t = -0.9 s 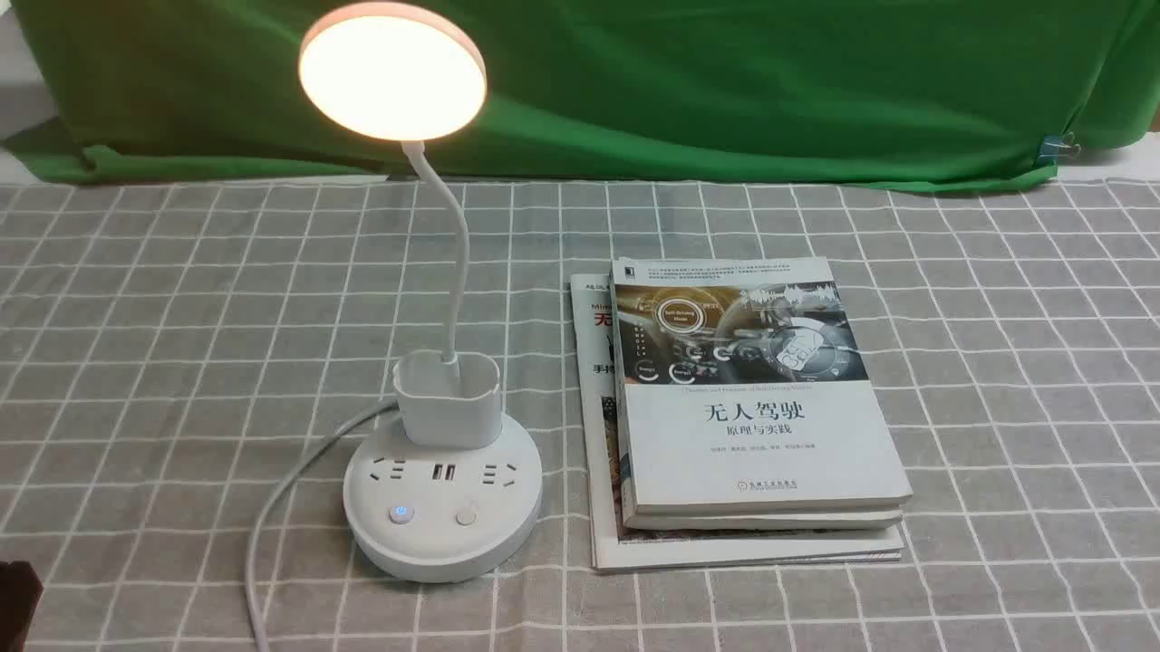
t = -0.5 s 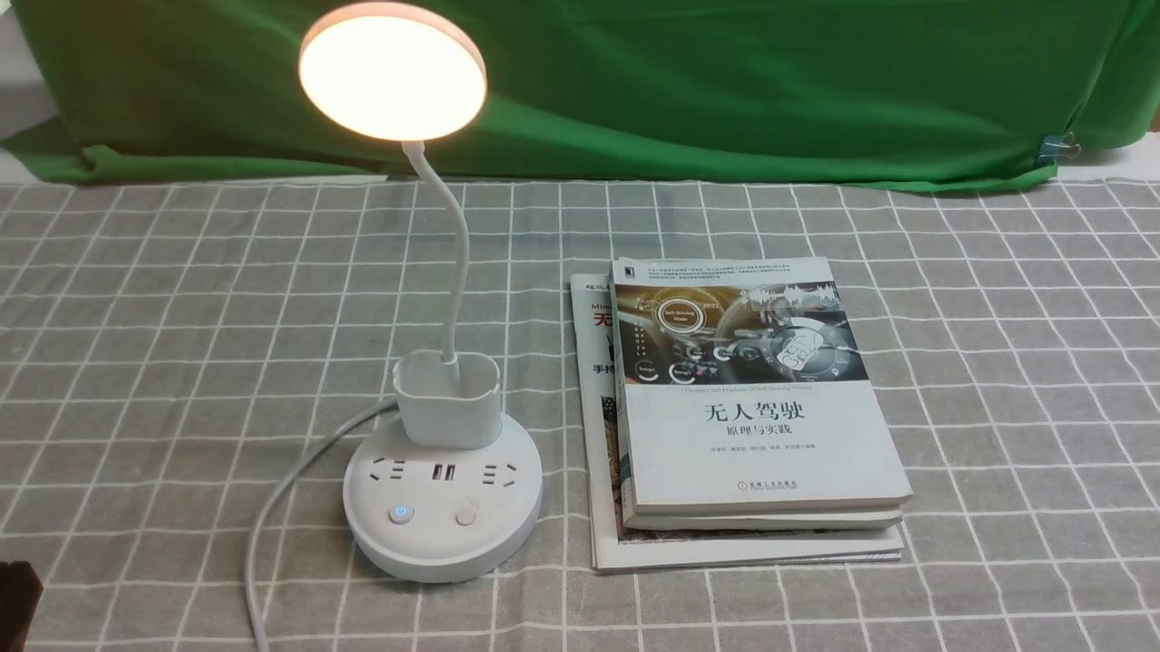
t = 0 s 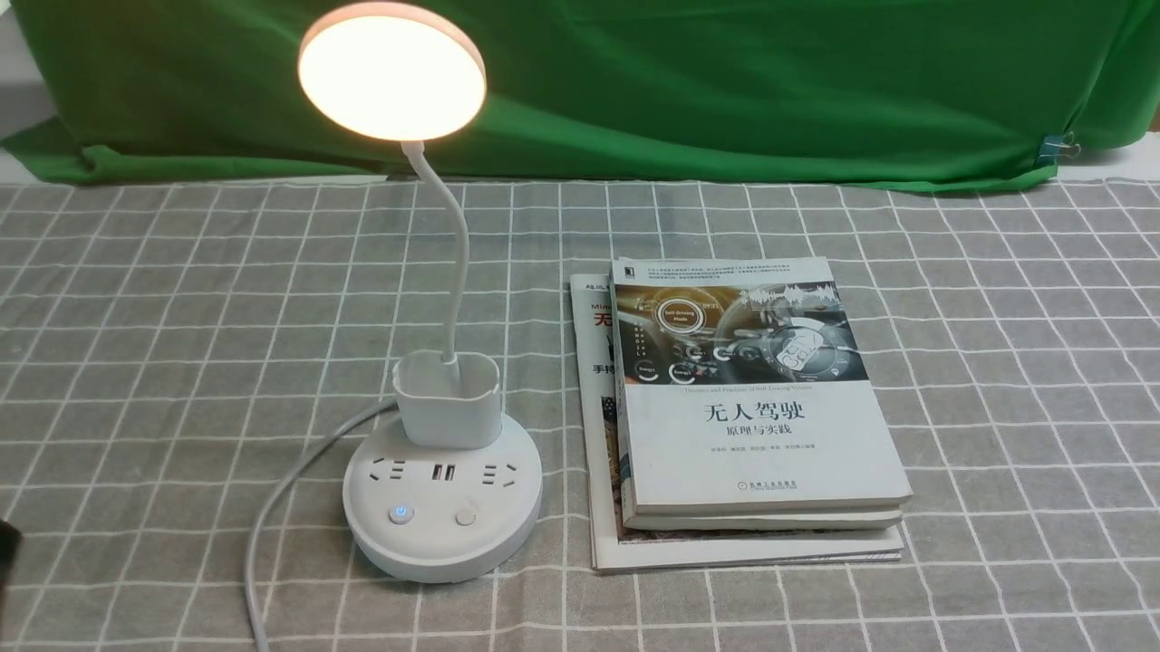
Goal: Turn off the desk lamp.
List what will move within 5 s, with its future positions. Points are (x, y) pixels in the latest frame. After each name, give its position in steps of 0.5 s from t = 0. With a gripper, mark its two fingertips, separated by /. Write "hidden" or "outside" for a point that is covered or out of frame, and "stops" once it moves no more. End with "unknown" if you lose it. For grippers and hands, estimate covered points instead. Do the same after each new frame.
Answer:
robot's left gripper: outside outside (147, 515)/(150, 515) (382, 580)/(385, 581) (479, 505)/(481, 505) (470, 508)/(473, 508) (476, 523)/(478, 524) (460, 486)/(463, 487) (458, 494)/(460, 495) (469, 519)/(472, 520) (472, 499)/(475, 500)

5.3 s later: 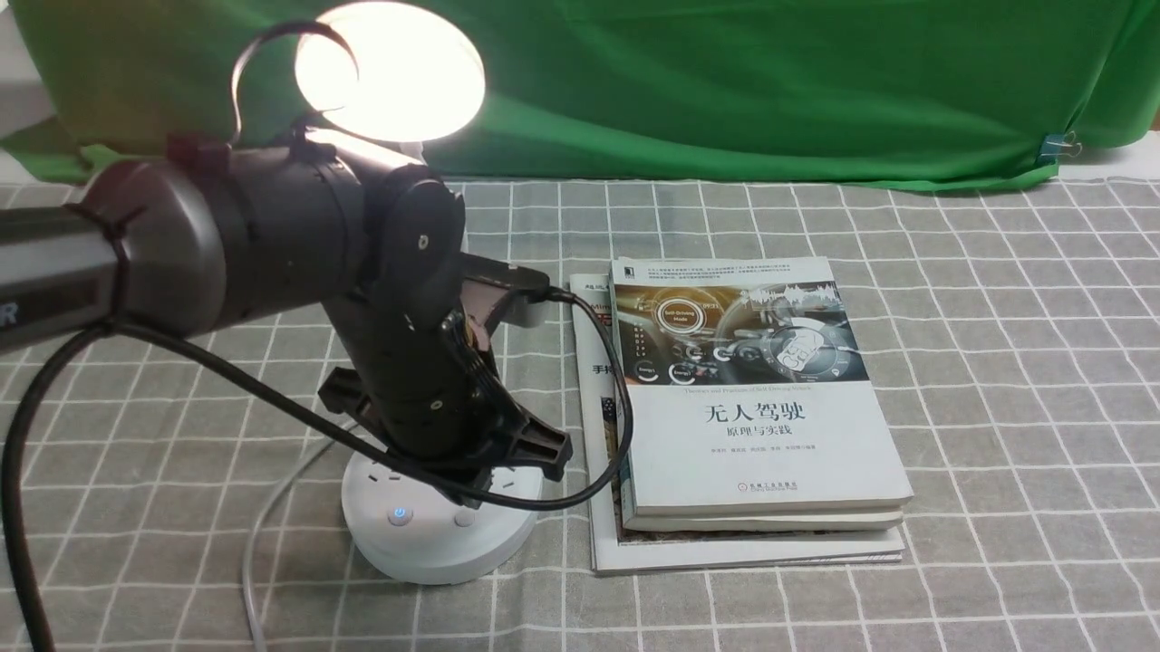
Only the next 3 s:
robot's left gripper: (473, 495)/(476, 496) (474, 513)/(477, 514) (473, 513)/(476, 514) (408, 552)/(411, 553) (360, 515)/(363, 517) (283, 502)/(286, 504) (4, 564)/(9, 564)

